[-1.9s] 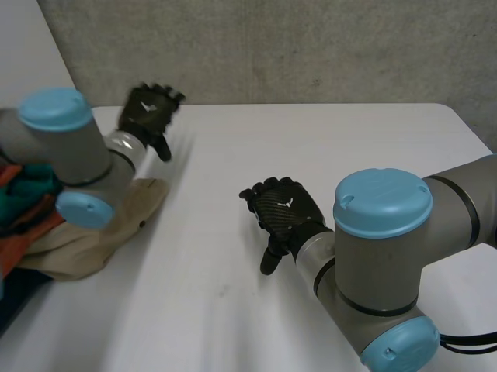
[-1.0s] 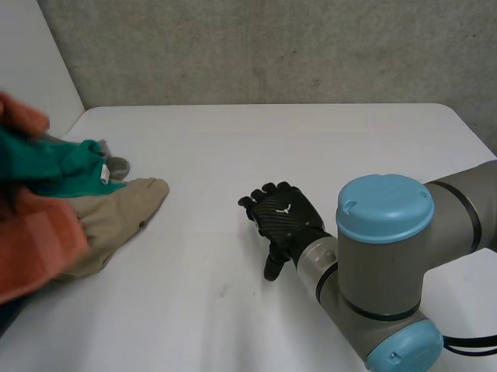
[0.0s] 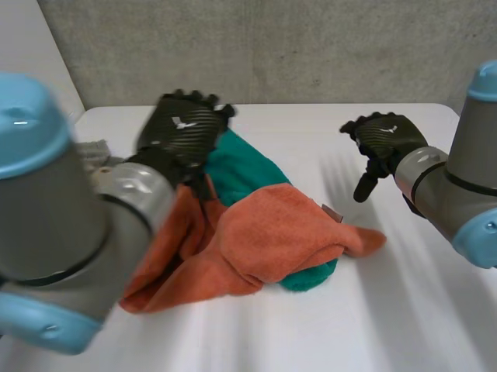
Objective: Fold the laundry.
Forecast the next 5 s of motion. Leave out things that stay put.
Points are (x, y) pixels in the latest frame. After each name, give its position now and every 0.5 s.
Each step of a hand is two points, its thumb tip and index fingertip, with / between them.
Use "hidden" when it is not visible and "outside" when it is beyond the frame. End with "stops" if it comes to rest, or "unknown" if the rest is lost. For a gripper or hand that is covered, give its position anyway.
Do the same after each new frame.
orange towel: (241, 244) (241, 244) (276, 201) (376, 180) (387, 217) (381, 217) (360, 220) (340, 224) (328, 226) (312, 181) (315, 174)
green cloth: (231, 203) (231, 203) (236, 200) (235, 205) (235, 205) (235, 205) (174, 186) (113, 167) (78, 158) stops
left robot hand: (207, 198)/(232, 111) (133, 305)/(161, 229) (169, 220)/(187, 191) (256, 190)/(284, 136) (229, 256)/(260, 184) (196, 229)/(219, 184) (147, 186)/(156, 127) (99, 144)/(93, 70) (79, 158)/(85, 90) (201, 238)/(195, 174) (266, 252)/(255, 217)
right robot hand: (360, 199)/(342, 129) (302, 267)/(256, 206) (333, 172)/(317, 144) (433, 150)/(418, 120) (463, 187)/(452, 160) (454, 191)/(443, 164) (439, 193)/(427, 164) (425, 194)/(412, 164) (399, 192)/(384, 160) (356, 137)/(342, 96) (351, 115)/(335, 66)

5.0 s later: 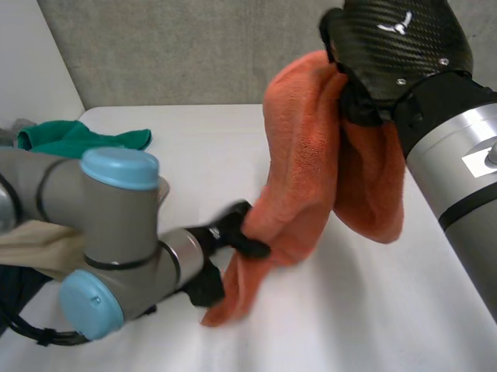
orange towel: (315, 174) (276, 205) (280, 93) (276, 211) (268, 212) (273, 187) (289, 145) (293, 141) (296, 147) (297, 169) (299, 191)
left robot hand: (266, 252)/(255, 217) (170, 166)/(179, 142) (168, 142)/(181, 112) (174, 243)/(189, 217) (167, 256)/(179, 229) (135, 210)/(145, 177) (108, 137)/(117, 101) (141, 159)/(152, 131) (160, 182)/(172, 158) (156, 205)/(169, 181) (152, 229)/(167, 203)
right robot hand: (351, 115)/(335, 66) (371, 194)/(349, 169) (370, 146)/(348, 109) (387, 203)/(353, 146) (384, 190)/(358, 156) (428, 151)/(413, 129) (485, 117)/(477, 90) (455, 147)/(441, 117) (435, 173)/(417, 140) (433, 191)/(410, 158) (430, 209)/(404, 176)

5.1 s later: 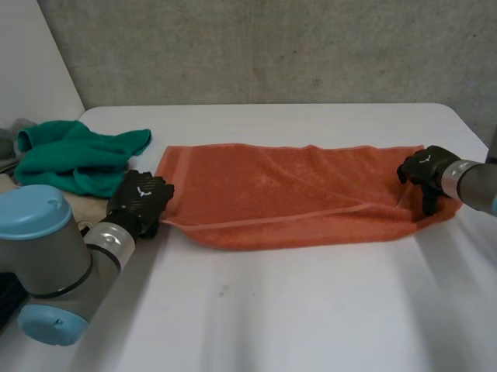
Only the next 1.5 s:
orange towel: (299, 195) (294, 202) stops
left robot hand: (151, 234)/(166, 208) (132, 253)/(148, 226) (139, 241)/(155, 215) (136, 235)/(151, 209)
right robot hand: (429, 212)/(402, 179) (495, 232)/(467, 199) (423, 184)/(394, 149) (428, 204)/(401, 172)

